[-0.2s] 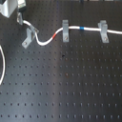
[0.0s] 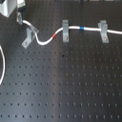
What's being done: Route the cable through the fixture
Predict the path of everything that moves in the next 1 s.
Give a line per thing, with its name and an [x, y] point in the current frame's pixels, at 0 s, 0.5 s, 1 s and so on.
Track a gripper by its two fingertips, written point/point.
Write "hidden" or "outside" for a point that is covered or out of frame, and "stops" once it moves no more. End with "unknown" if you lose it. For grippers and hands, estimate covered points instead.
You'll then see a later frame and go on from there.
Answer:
white cable: [52, 38] [52, 50] [52, 52]
robot gripper: [21, 24]/[22, 22] [30, 21]/[32, 19] [30, 22]/[32, 21]

